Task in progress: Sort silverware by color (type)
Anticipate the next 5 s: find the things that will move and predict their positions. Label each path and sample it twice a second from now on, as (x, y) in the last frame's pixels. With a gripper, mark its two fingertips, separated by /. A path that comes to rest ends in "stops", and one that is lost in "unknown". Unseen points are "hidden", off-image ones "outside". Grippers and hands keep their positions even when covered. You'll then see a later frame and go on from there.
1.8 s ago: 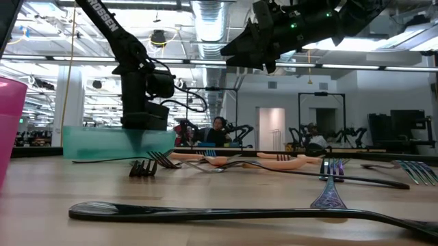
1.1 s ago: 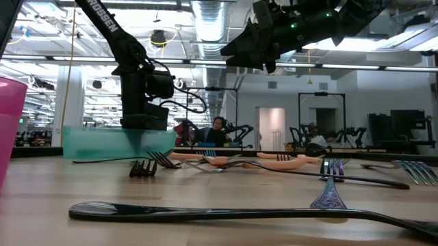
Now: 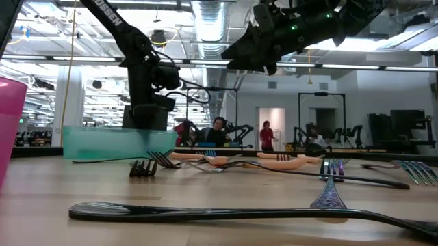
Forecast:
robot's left gripper: (144, 146)/(145, 146) (148, 131)/(149, 132) (159, 124)/(161, 123) (183, 112)/(182, 111) (193, 104)/(191, 104) (206, 96)/(205, 95) (233, 77)/(230, 76) (194, 115)/(195, 116) (177, 131)/(184, 133) (145, 144)/(149, 150) (128, 155)/(132, 161)
robot's right gripper: (224, 55)/(229, 65) (235, 84)/(244, 93) (246, 103)/(256, 109) (247, 103)/(255, 108) (260, 106)/(261, 109) (272, 93)/(272, 98) (269, 79)/(272, 86) (305, 28)/(303, 43) (303, 50)/(303, 59) (300, 53)/(301, 61) (300, 54)/(301, 62)

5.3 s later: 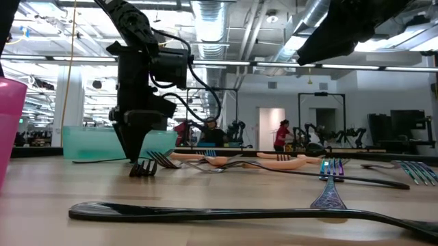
thin black fork: (124, 159) (123, 159) (140, 157) (165, 139) (212, 97) (275, 40) hidden hidden hidden hidden hidden
robot's left gripper: (124, 162)/(127, 166) (128, 165)/(128, 165) (142, 159)/(142, 159) (163, 144)/(163, 144) (221, 105)/(221, 105) (281, 38)/(281, 38) outside outside outside outside outside
robot's right gripper: (300, 53)/(300, 61) (300, 52)/(301, 61) (298, 49)/(299, 59) (302, 8)/(303, 21) outside outside/(361, 4) outside/(361, 4) outside/(358, 13) stops

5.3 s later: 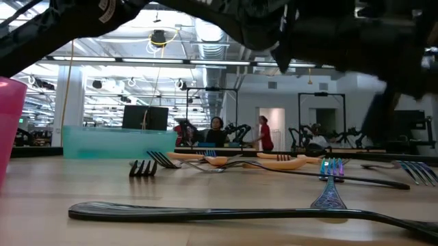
robot's left gripper: outside outside outside outside outside outside (309, 16)/(310, 12) (218, 25)/(218, 23) (192, 107)/(192, 108) (193, 137)/(187, 142) (192, 145)/(186, 149)
robot's right gripper: outside/(358, 13) (359, 1)/(358, 14) (359, 1)/(358, 14) (359, 1)/(358, 14) (359, 1)/(358, 15) (359, 4)/(358, 17) (360, 14)/(360, 26) (362, 19)/(361, 30) stops

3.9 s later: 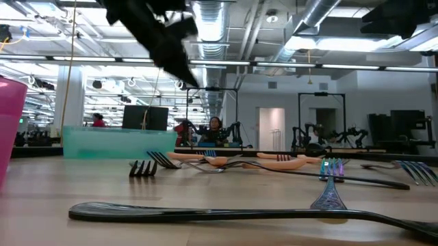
peach-handled fork: (200, 156) (200, 156) (200, 156) (200, 157) (198, 157) (196, 157) (195, 157) (197, 151) (210, 124) (219, 94) (208, 58)
iridescent metal fork: (207, 158) (207, 158) (207, 158) (207, 158) (207, 158) (207, 158) (208, 158) (219, 153) (243, 152) (264, 157) (271, 159)
robot's left gripper: (198, 89)/(197, 90) (191, 136)/(185, 141) (194, 139)/(189, 142) (189, 154)/(184, 158) (185, 159)/(179, 162) (180, 161)/(179, 161) (181, 159)/(180, 160) (179, 156)/(178, 157) (205, 125)/(205, 126) (221, 96)/(221, 97) (214, 68)/(214, 68)

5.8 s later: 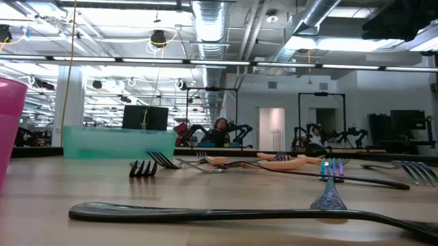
peach-handled fork: hidden (29, 16) (11, 27) hidden hidden hidden hidden hidden hidden hidden hidden
robot's left gripper: outside (51, 1)/outside outside outside outside outside outside outside outside outside (54, 64)/(34, 59)

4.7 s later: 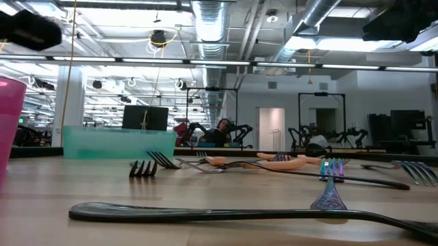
iridescent metal fork: (271, 159) (271, 159) (271, 159) (271, 159) (271, 159) (271, 159) (271, 159) (271, 159) (272, 159) (276, 159) (282, 159)
robot's left gripper: outside (103, 64)/(93, 60) (170, 63)/(170, 59) (235, 78)/(238, 75) (254, 108)/(262, 106) (255, 142)/(263, 142) (260, 137)/(269, 138) (261, 157)/(269, 159) (258, 167)/(265, 169) (261, 170)/(261, 171) (265, 166)/(265, 166)

